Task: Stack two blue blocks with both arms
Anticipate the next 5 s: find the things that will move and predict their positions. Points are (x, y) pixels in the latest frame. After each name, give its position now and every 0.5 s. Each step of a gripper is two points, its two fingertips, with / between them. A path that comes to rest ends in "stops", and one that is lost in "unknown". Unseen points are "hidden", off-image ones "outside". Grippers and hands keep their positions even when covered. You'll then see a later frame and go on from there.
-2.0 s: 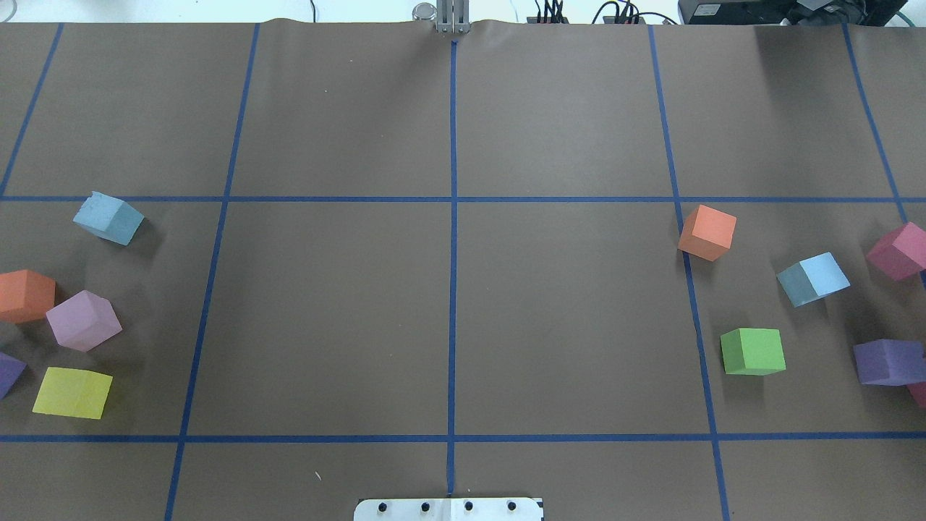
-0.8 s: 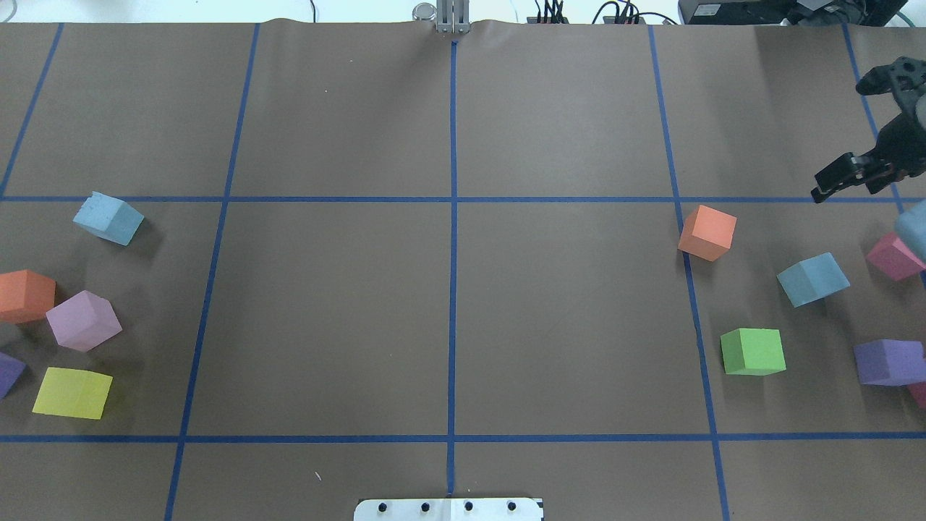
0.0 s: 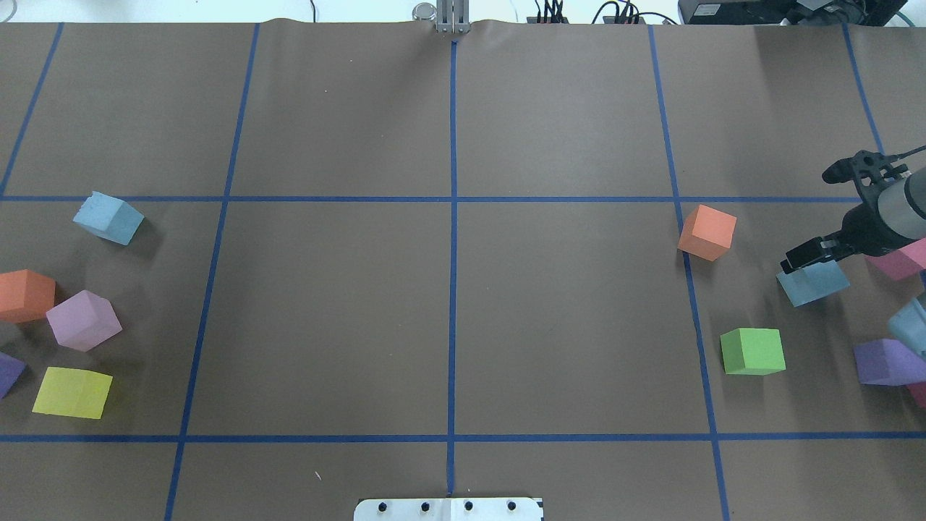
light blue block: (813, 279) (813, 279) (813, 279) (809, 278) (785, 270) (713, 245) (643, 231) (578, 246) (513, 261) (484, 271) (483, 276)
robot's left gripper: outside outside outside outside outside outside (17, 164)/(66, 177) (80, 189)/(126, 200) (85, 190)/(131, 202) (80, 193)/(126, 206) (85, 201)/(131, 215)
robot's right gripper: (782, 269)/(825, 258) (783, 281)/(826, 269) (783, 281)/(826, 269) (783, 283)/(812, 275) (764, 270)/(793, 262) (695, 225)/(731, 220) (568, 233)/(607, 234) (501, 250)/(539, 253) (469, 258)/(505, 263) (463, 267)/(499, 271) (463, 273)/(498, 276)

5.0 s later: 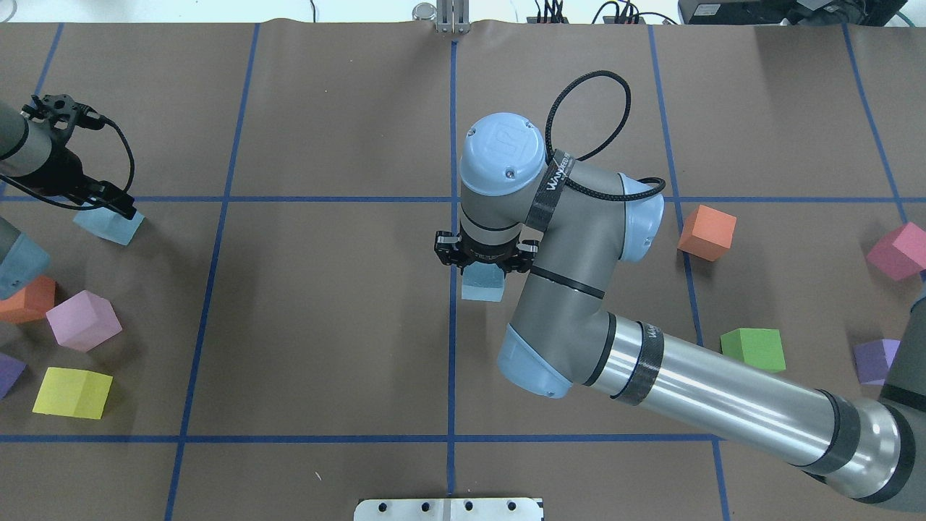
light blue block: (483, 276) (455, 274) stops
light blue block: (109, 219) (109, 219) (109, 219) (112, 218) (118, 216) (123, 214) (155, 185) (211, 162) (375, 220) (425, 241) (449, 254)
robot's left gripper: (85, 201)/(131, 215) (85, 202)/(131, 216) (85, 202)/(131, 216) (85, 203)/(130, 217) (97, 209)/(126, 218) (106, 207)/(133, 214) (151, 168)/(181, 173) (274, 178)/(309, 177) (377, 221)/(413, 218) (420, 240)/(454, 236) (432, 250)/(465, 247)
robot's right gripper: (461, 273)/(496, 276) (437, 269)/(470, 274) (440, 270)/(472, 274) (437, 269)/(473, 274) (427, 263)/(480, 269) (435, 237)/(490, 246) (567, 180)/(627, 184) (741, 118)/(800, 113) (867, 88)/(922, 77) outside outside

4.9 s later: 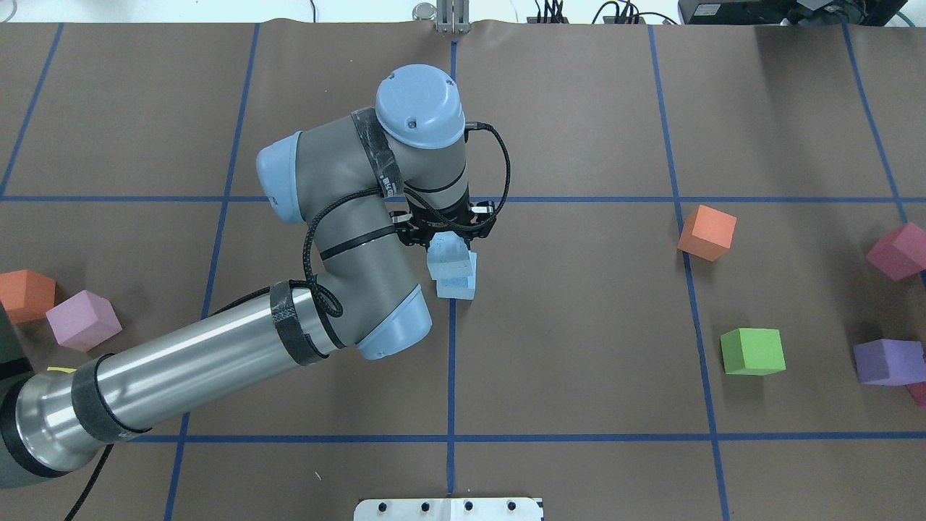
robot's left gripper: (431, 248)/(464, 245) (436, 255)/(469, 253) (426, 255)/(479, 251) (386, 212)/(445, 211) (188, 143)/(247, 148) outside/(1, 137) outside outside outside stops

